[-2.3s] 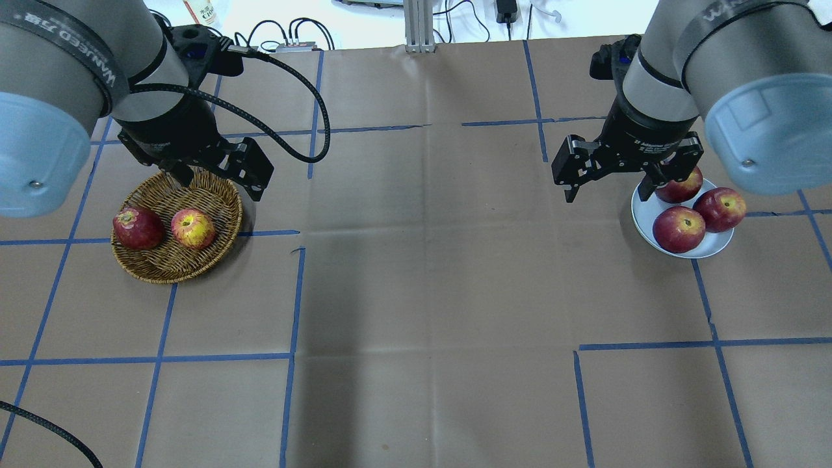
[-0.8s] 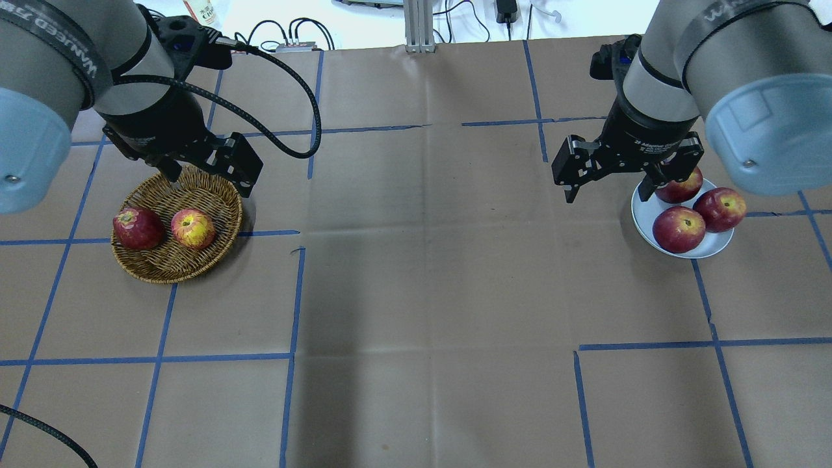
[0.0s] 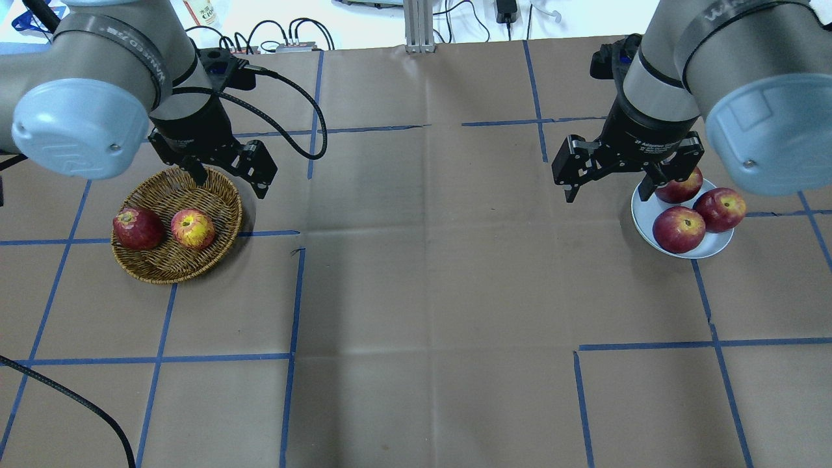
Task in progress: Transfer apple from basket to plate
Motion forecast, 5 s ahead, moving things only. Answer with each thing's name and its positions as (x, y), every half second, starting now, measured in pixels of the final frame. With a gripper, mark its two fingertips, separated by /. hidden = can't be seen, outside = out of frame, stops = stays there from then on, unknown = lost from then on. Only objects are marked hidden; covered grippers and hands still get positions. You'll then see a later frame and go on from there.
red-yellow apple: (192, 229) (192, 229) (192, 229) (192, 229) (192, 229) (193, 229) (194, 229) (197, 215) (241, 190) (335, 179) (366, 189)
robot's left gripper: (203, 181)/(259, 192) (175, 177)/(216, 195) (171, 181)/(204, 202) (176, 207)/(208, 226) (178, 222)/(210, 240) (177, 228)/(208, 245) (182, 228)/(207, 242) (188, 215)/(208, 226) (230, 188)/(255, 198) (319, 179)/(347, 187) (403, 190)/(430, 198)

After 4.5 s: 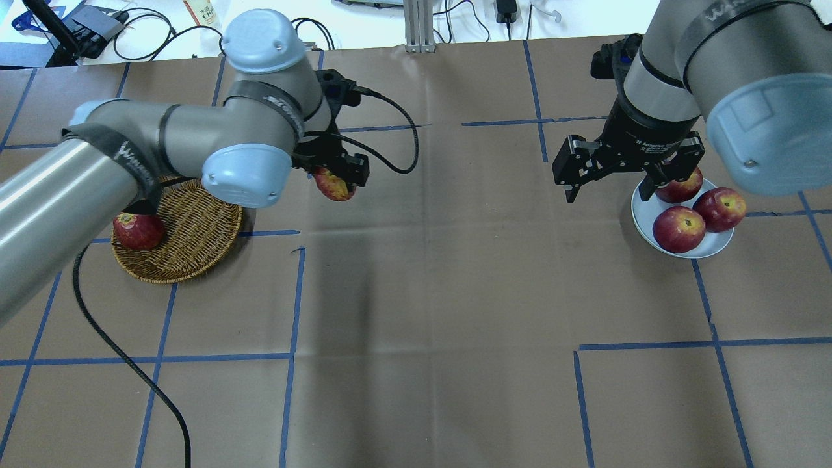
red-yellow apple: (335, 179) (366, 189) (397, 200) (427, 210) stops
robot's left gripper: (319, 179)/(348, 187) (404, 190)/(431, 198) (415, 202)/(441, 210) (414, 211)/(439, 219) (407, 207)/(446, 219) (397, 181)/(442, 194) (313, 152)/(371, 160) (199, 163)/(272, 167) (192, 205)/(266, 206) (203, 216)/(274, 216) (185, 212)/(255, 209)
robot's right gripper: (572, 196)/(639, 195) (572, 196)/(639, 195) (572, 196)/(639, 195) (572, 196)/(639, 195) (572, 196)/(639, 195) (572, 198)/(639, 196) (571, 200)/(638, 197) (568, 184)/(636, 183) (513, 137)/(577, 139) (435, 129)/(492, 132) (411, 151)/(461, 153)

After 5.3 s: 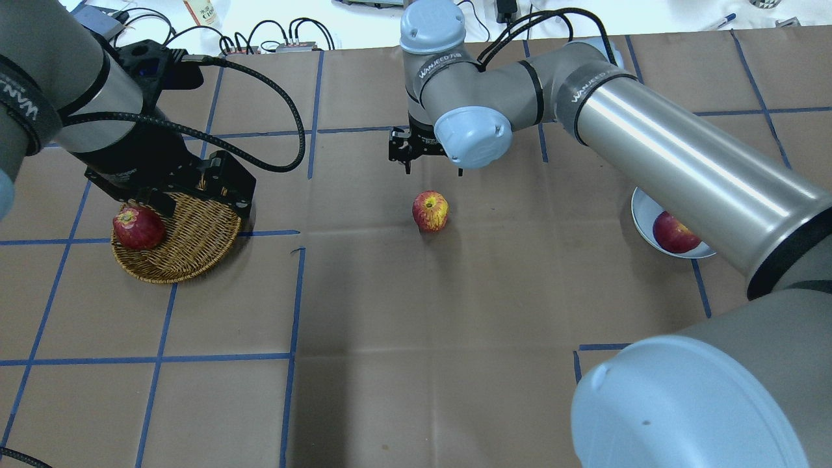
red-yellow apple: (430, 211) (430, 211) (427, 211) (426, 201) (454, 161) (546, 135) (689, 135) (725, 167) (722, 187) (717, 192) (710, 191)
robot's right gripper: (412, 169)/(460, 171) (415, 195)/(460, 198) (405, 212)/(448, 214) (414, 209)/(441, 210) (425, 166)/(455, 167) (526, 123)/(559, 120) (670, 135)/(702, 128) (694, 180)/(722, 174) (697, 195)/(724, 189) (689, 205)/(716, 199) (688, 198)/(732, 188)

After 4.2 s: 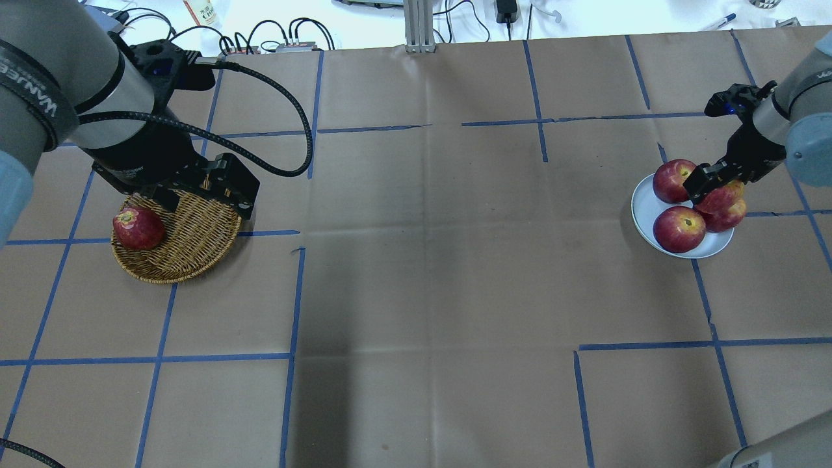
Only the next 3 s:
red-yellow apple: (720, 192) (714, 192) (708, 191) (701, 190) stops
robot's right gripper: (693, 199)/(719, 194) (689, 205)/(716, 199) (692, 188)/(737, 177) (697, 139)/(745, 126) (673, 96)/(728, 85) (577, 114)/(642, 111) (563, 157)/(629, 155)

